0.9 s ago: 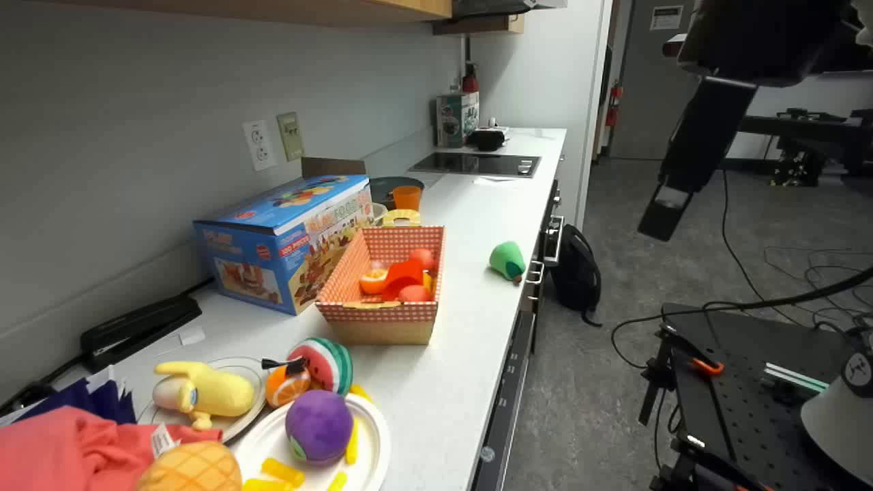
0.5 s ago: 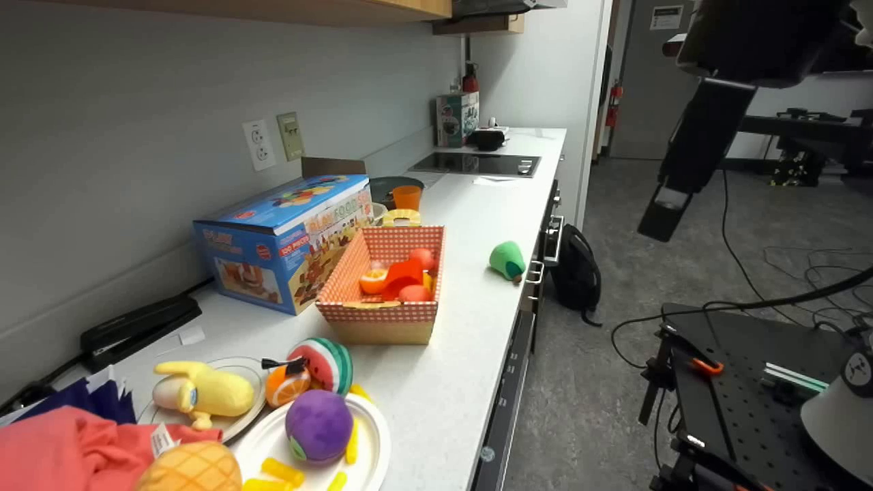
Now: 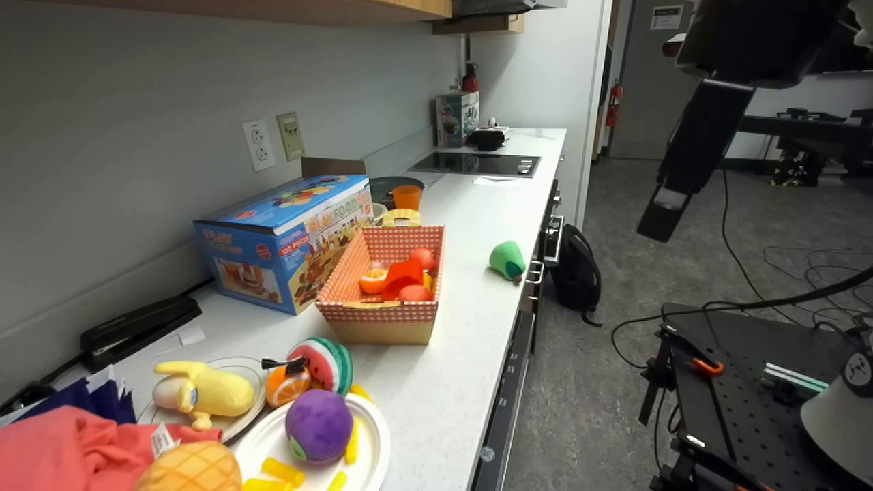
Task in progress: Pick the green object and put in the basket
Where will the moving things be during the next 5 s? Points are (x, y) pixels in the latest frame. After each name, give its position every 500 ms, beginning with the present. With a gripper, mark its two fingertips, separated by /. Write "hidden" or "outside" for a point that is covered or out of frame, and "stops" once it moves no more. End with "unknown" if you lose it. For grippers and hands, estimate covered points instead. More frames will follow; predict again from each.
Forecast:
green plush pear: (507, 261) (507, 261) (507, 261) (507, 261) (507, 261) (507, 261) (507, 261) (508, 261) (503, 255) (481, 234) (445, 216)
gripper: (661, 212)/(650, 234) (630, 203)/(605, 225) (581, 158)/(549, 182) (572, 153)/(539, 176) (564, 153)/(527, 172) (559, 181)/(522, 195) (548, 218)/(512, 228) (536, 247)/(501, 259) (521, 259)/(495, 269) (493, 236)/(484, 240) (446, 212)/(437, 215)

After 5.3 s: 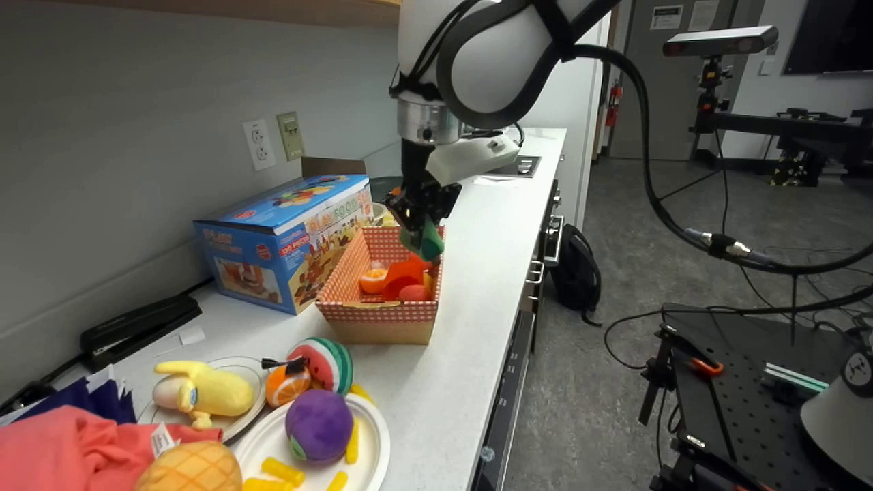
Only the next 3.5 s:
green plush pear: (423, 239) (416, 279) (401, 284) (388, 293) (374, 303) stops
gripper: (426, 242)/(418, 246) (419, 279)/(411, 283) (406, 288)/(397, 291) (403, 285)/(373, 297) (405, 245)/(363, 263) (415, 199)/(371, 214) (420, 190)/(376, 204) (420, 190)/(376, 205)

